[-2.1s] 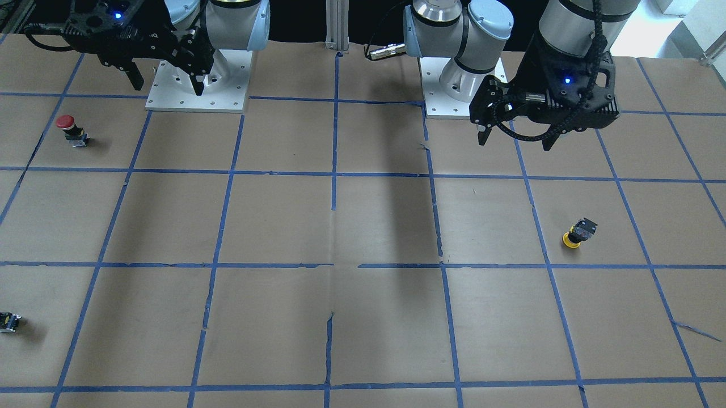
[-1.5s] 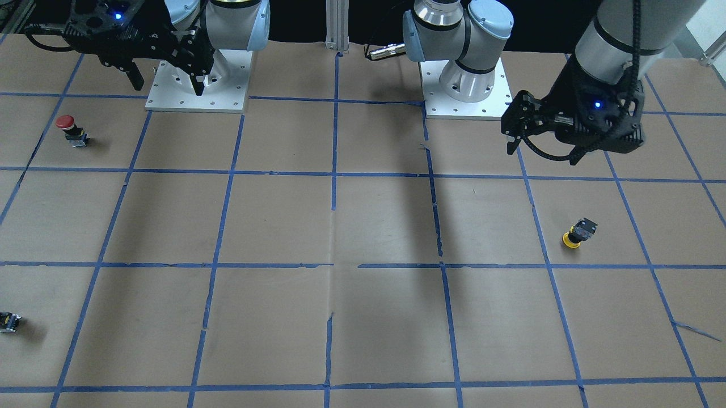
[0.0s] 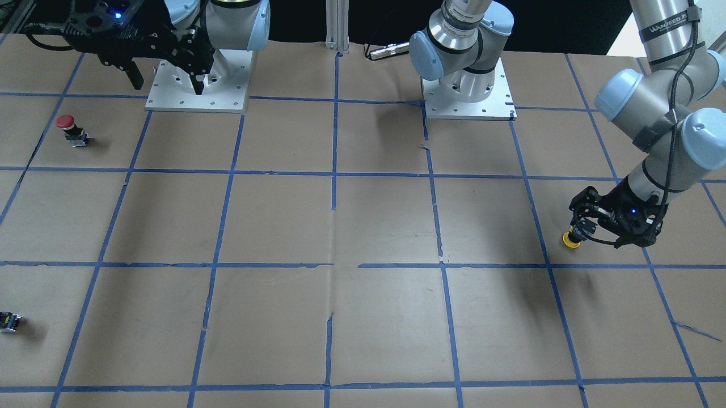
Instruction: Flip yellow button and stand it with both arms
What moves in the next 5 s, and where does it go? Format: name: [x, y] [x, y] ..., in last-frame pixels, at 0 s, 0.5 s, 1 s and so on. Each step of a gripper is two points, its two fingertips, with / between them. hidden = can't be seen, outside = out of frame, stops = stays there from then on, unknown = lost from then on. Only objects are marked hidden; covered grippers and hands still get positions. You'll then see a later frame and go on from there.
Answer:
yellow push button: [580, 233] [580, 233] [580, 233] [580, 233] [580, 233] [580, 233] [576, 229] [549, 219] [478, 200] [415, 179] [366, 154]
robot's left gripper: [614, 245]/[574, 224] [603, 243]/[567, 223] [603, 243]/[567, 224] [602, 239]/[566, 221] [601, 238]/[567, 221] [594, 236]/[570, 224] [591, 233]/[575, 225] [570, 219]/[553, 210] [495, 202]/[481, 190] [422, 178]/[411, 163] [358, 144]/[349, 125]
robot's right gripper: [198, 90]/[143, 85] [198, 90]/[142, 85] [198, 90]/[143, 85] [198, 89]/[143, 84] [199, 89]/[143, 83] [198, 89]/[143, 84] [198, 90]/[143, 84] [195, 90]/[142, 84] [185, 88]/[151, 76] [192, 96]/[178, 77] [201, 101]/[205, 74]

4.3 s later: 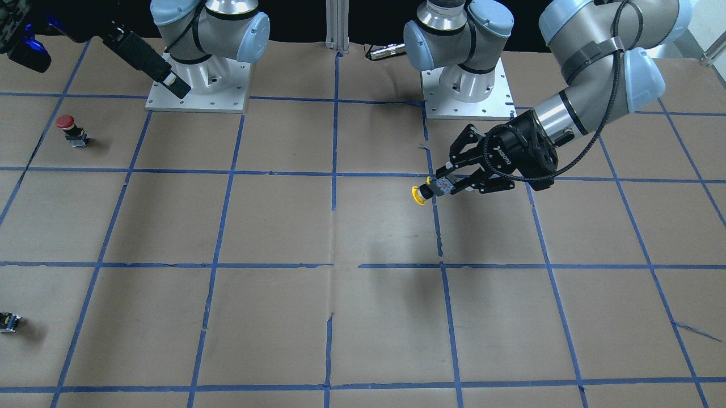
yellow push button: [434, 189] [386, 164] [337, 139] [299, 119] [295, 112] [292, 106] [290, 102] stops
robot's left gripper: [449, 190]/[437, 176] [381, 155]/[371, 138] [333, 132]/[322, 113] [317, 121]/[305, 102] [311, 111]/[300, 91] [310, 107]/[299, 86] stops
robot's right gripper: [186, 92]/[166, 75] [199, 104]/[197, 79] [210, 96]/[220, 66] [222, 104]/[231, 73] [229, 113]/[236, 78] [234, 124]/[245, 87] [267, 123]/[271, 85] [269, 119]/[274, 79] [271, 119]/[276, 79] [273, 118]/[278, 77] [278, 118]/[282, 77]

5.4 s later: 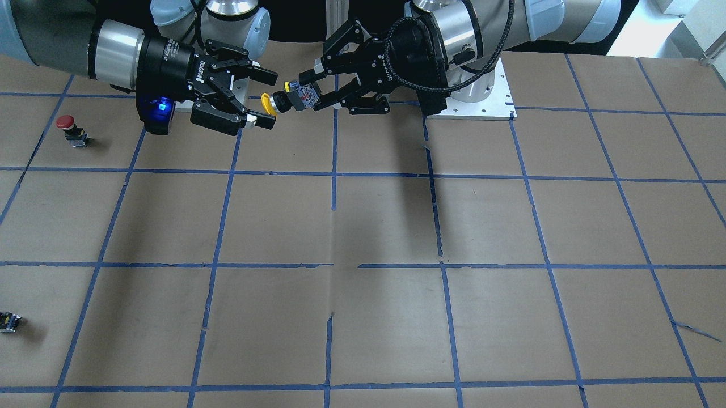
yellow push button: [290, 99] [290, 97] [290, 96] [291, 95] [292, 94] [263, 99] [210, 109] [156, 119] [100, 135] [46, 161] [22, 183]
robot's left gripper: [310, 103]/[298, 82] [310, 103]/[298, 82] [310, 103]/[298, 81] [310, 102]/[298, 81] [314, 108]/[297, 77] [333, 121]/[308, 72] [381, 172]/[359, 135] [421, 217]/[393, 197] [457, 233]/[417, 225] [473, 215]/[418, 213] [479, 192]/[420, 187]
robot's right gripper: [275, 119]/[277, 79] [275, 118]/[278, 78] [280, 114]/[282, 83] [283, 107]/[285, 88] [282, 107]/[284, 88] [271, 112]/[273, 94] [222, 118]/[219, 105] [145, 123]/[135, 115] [97, 131]/[78, 132] [48, 155]/[25, 166] [24, 173]/[2, 186]

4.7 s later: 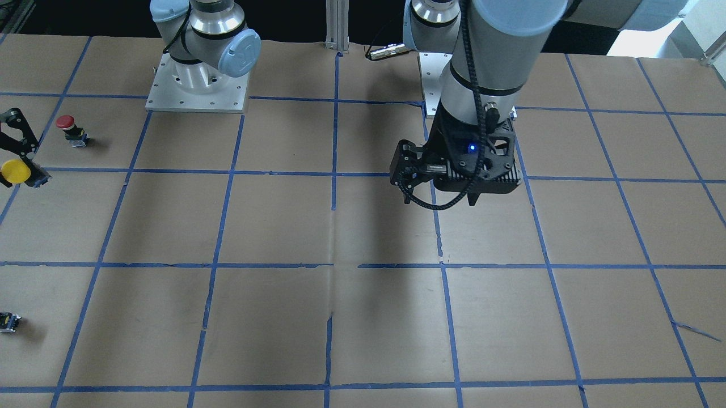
yellow push button: [24, 173] [20, 191] [16, 209] [16, 223] [26, 228] [29, 232] [31, 236] [32, 238] stops
robot's left gripper: [468, 202]/[410, 200] [501, 179]/[444, 173] [534, 138]/[481, 133] [546, 146]/[488, 144] [542, 154]/[482, 152] stops
robot's right gripper: [34, 165]/[10, 177] [23, 180]/[1, 194] [19, 203]/[0, 218] [17, 213]/[0, 228] [29, 218]/[13, 233] [32, 221]/[17, 237] [35, 224]/[20, 240] [35, 223]/[16, 242] [35, 218]/[9, 245] [19, 202]/outside [10, 183]/outside

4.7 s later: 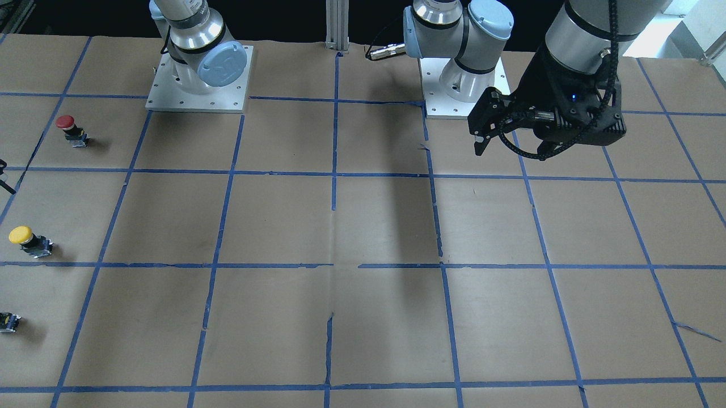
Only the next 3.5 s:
robot's right gripper: [11, 192]/outside [15, 180]/outside [70, 165]/[22, 160] [143, 135]/[97, 119] [178, 93]/[127, 79] [204, 83]/[152, 73] [212, 83]/[159, 73] [212, 83]/[160, 73]

